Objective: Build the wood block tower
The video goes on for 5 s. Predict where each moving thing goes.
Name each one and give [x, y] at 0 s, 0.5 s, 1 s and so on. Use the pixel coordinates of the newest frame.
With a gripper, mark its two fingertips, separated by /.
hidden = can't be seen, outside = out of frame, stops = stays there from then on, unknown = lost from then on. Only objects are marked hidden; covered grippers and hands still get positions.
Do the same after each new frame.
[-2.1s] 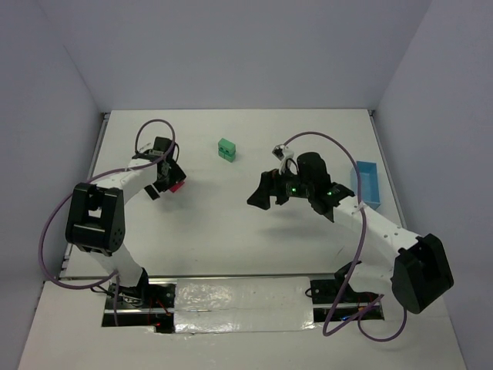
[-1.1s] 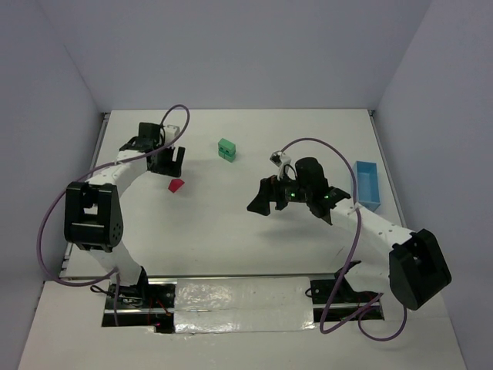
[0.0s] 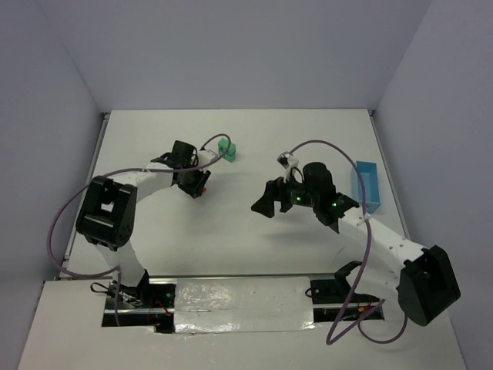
red roof block: [198, 192] [242, 219] [238, 227] [238, 232] [239, 234] [239, 226] [246, 219] [252, 218] [253, 220] [252, 216] [249, 223]
left gripper: [193, 196]/[204, 190] [237, 225]/[241, 215] [234, 235]/[236, 223] [233, 240]/[236, 228] [233, 241]/[236, 229] [233, 232]/[231, 216] [239, 228]/[235, 201] [244, 230]/[242, 198] [244, 232]/[245, 206] [245, 227]/[246, 209] [243, 232]/[244, 217]
right gripper: [251, 209]/[263, 200] [256, 214]/[263, 197] [241, 238]/[243, 220] [239, 244]/[241, 222] [238, 242]/[240, 227] [240, 233]/[243, 221] [249, 227]/[252, 213] [255, 227]/[259, 212] [257, 229]/[260, 213] [255, 226]/[258, 210] [254, 238]/[255, 204]

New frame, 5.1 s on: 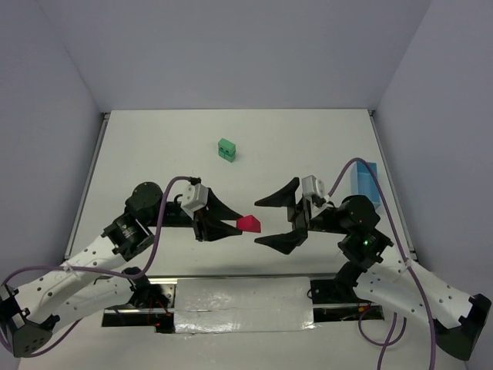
red roof block: [249, 224] [246, 229] [246, 226] [246, 219] [240, 176] [229, 146] [227, 138] stops
left gripper: [243, 233]/[244, 218] [240, 237]/[242, 222] [241, 236]/[241, 217] [243, 233]/[237, 203] [205, 207]/[186, 196] [190, 212]/[178, 202] [195, 215]/[182, 205] stops
right gripper: [254, 240]/[254, 203] [254, 238]/[254, 211] [250, 232]/[250, 215] [248, 225]/[250, 211] [240, 181]/[245, 171] [227, 149]/[233, 141] [225, 141]/[231, 134] stops

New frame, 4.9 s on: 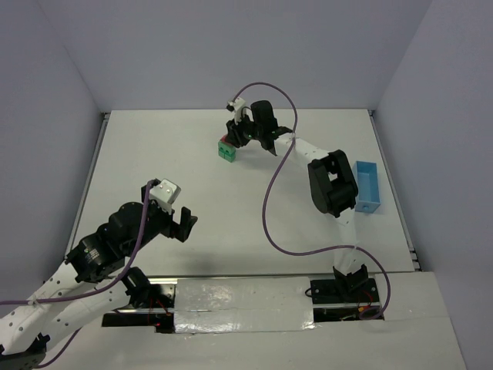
left gripper: [197, 217]/[184, 207] [197, 217]/[184, 207] [198, 218]/[185, 207] [198, 219]/[185, 208] [198, 219]/[185, 208] [199, 220]/[187, 209] [200, 220]/[187, 209] [200, 220]/[187, 209] [195, 215]/[177, 205] [177, 196]/[141, 192] [151, 179]/[103, 186]
right gripper: [226, 142]/[230, 135] [225, 141]/[230, 134] [225, 142]/[230, 135] [225, 143]/[230, 136] [225, 143]/[230, 136] [225, 143]/[230, 136] [225, 144]/[229, 136] [224, 145]/[229, 136] [228, 147]/[231, 137] [245, 150]/[243, 138] [277, 169]/[272, 154]

